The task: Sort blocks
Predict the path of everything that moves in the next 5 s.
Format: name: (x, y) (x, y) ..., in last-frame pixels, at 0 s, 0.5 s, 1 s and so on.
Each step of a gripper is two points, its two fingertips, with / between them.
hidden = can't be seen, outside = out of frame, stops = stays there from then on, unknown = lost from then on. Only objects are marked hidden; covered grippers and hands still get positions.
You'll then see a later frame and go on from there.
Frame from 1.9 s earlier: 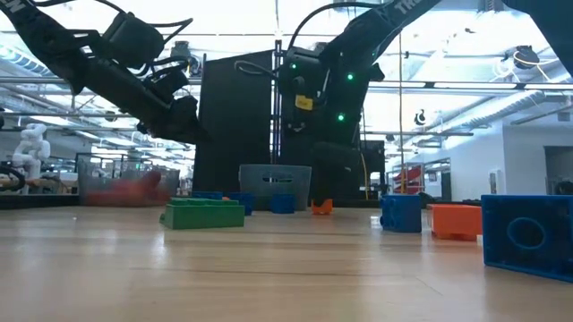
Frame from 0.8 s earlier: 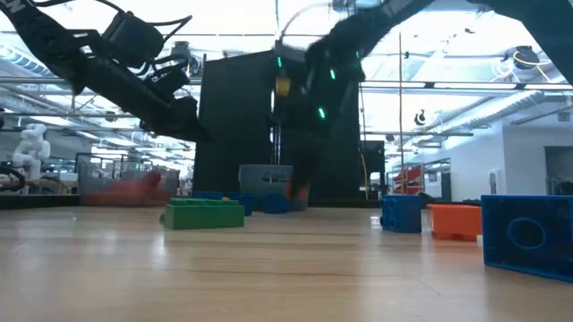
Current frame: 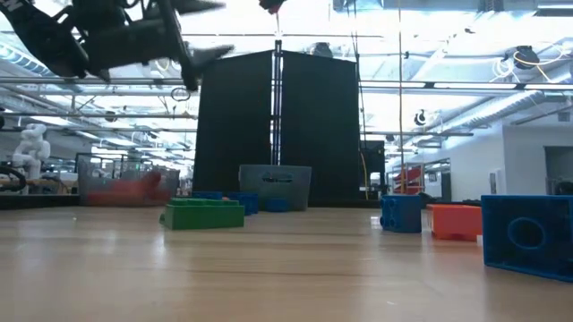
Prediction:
small red block: (273, 5) hidden hidden hidden hidden hidden hidden (197, 46) (160, 114) (143, 159) (119, 186)
robot's left gripper: (233, 45)/(224, 6) (228, 9)/outside outside outside outside outside outside (209, 95)/(217, 90) (148, 125)/(159, 128) (138, 142)/(159, 151) (166, 154)/(187, 154)
robot's right gripper: (262, 6)/(262, 7) outside outside outside outside outside outside (260, 17)/(265, 13) (285, 32)/(287, 33) (291, 32)/(289, 42) (232, 80)/(237, 82)

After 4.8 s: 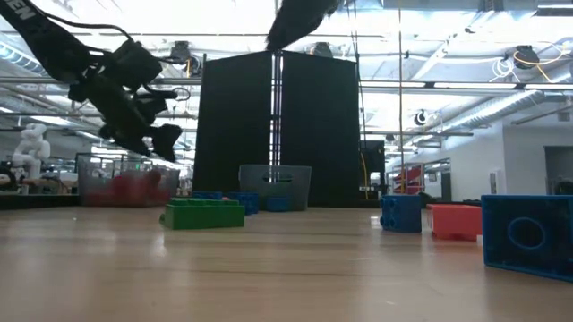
blue block: (243, 203) (243, 203) (249, 203) (265, 203) stops
robot's left gripper: (150, 156)/(174, 160) (175, 142)/(195, 139) (177, 141)/(195, 137) (175, 143)/(193, 140) (176, 143)/(194, 139) (175, 145)/(192, 142) (207, 112)/(216, 99) (217, 2)/outside outside outside outside
robot's right gripper: (268, 43)/(268, 53) (201, 133)/(212, 125) (202, 203)/(210, 189) (230, 216)/(235, 204) (221, 209)/(224, 202) (223, 205)/(224, 202) (227, 59)/(228, 61) outside outside outside outside

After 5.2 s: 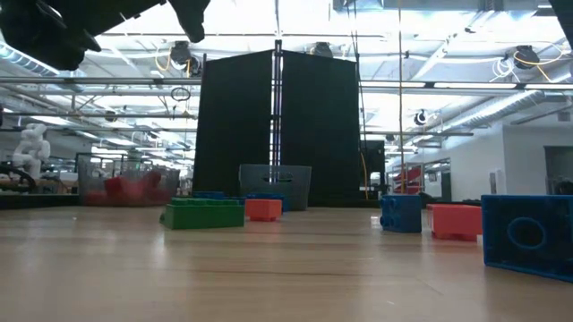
small red block: hidden hidden hidden hidden hidden hidden hidden (150, 136) (146, 151) (144, 174) (143, 182)
robot's left gripper: outside outside outside outside (199, 28)/(208, 40) (140, 94)/(152, 101) (150, 112)/(161, 118) (145, 139)/(156, 142) (142, 146)/(153, 150) (152, 155)/(169, 158) (200, 136)/(207, 123)
robot's right gripper: outside outside outside outside outside outside/(276, 10) outside/(278, 7) outside/(280, 3) outside outside (254, 84)/(255, 94)

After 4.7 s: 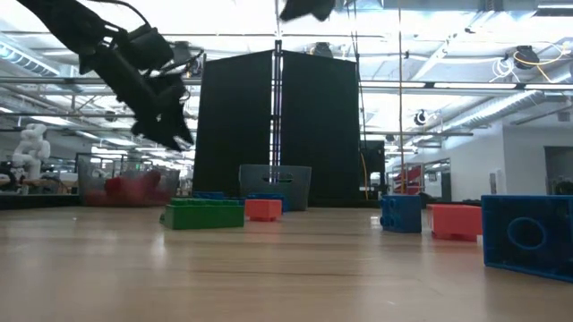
small red block: (262, 209) (263, 210) (264, 210) (260, 187) (263, 118) (304, 23) hidden hidden hidden hidden hidden
robot's left gripper: (181, 151)/(192, 143) (203, 134)/(208, 121) (205, 133)/(208, 118) (207, 130)/(211, 115) (235, 82)/(237, 70) (247, 20)/(246, 29) outside/(264, 28) outside outside outside outside
robot's right gripper: outside/(280, 18) (240, 132)/(247, 137) (247, 218)/(258, 212) (257, 227)/(264, 223) (239, 124)/(244, 122) (290, 11)/(294, 16) outside outside outside outside outside

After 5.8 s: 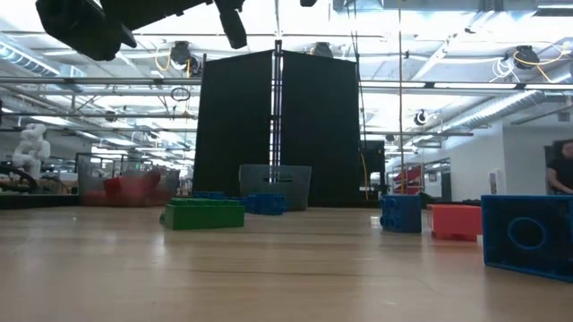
small red block: hidden hidden (250, 18) (226, 76) (215, 93) (204, 108) (193, 123) (181, 138) (183, 136) (184, 136) (179, 138)
robot's left gripper: outside outside (251, 10)/(258, 22) (214, 70)/(224, 75) (201, 95)/(210, 100) (191, 110)/(200, 114) (188, 128)/(195, 131) (177, 137)/(185, 141) (179, 135)/(187, 139) stops
robot's right gripper: outside outside (331, 14)/(331, 24) (384, 75)/(385, 82) (381, 112)/(383, 118) (374, 111)/(377, 118) (372, 138)/(375, 142) (371, 151)/(375, 154) stops

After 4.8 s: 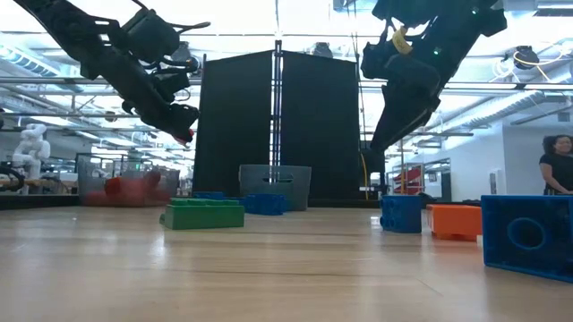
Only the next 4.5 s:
small red block: (184, 136) (172, 142) (156, 156) (140, 169) (133, 181) stops
robot's left gripper: (180, 134)/(189, 138) (168, 142)/(177, 145) (143, 140)/(153, 143) (134, 143)/(146, 149) (157, 152)/(173, 152) (214, 110)/(212, 84) (217, 67)/(192, 25) (212, 53)/(180, 8) (213, 62)/(185, 21) (209, 72)/(181, 33)
robot's right gripper: (371, 150)/(374, 153) (371, 150)/(374, 153) (370, 150)/(373, 153) (370, 150)/(373, 153) (344, 129)/(349, 135) (365, 111)/(364, 129) (413, 163)/(407, 180) (471, 237)/(458, 240) (435, 125)/(412, 145) (542, 163)/(489, 167)

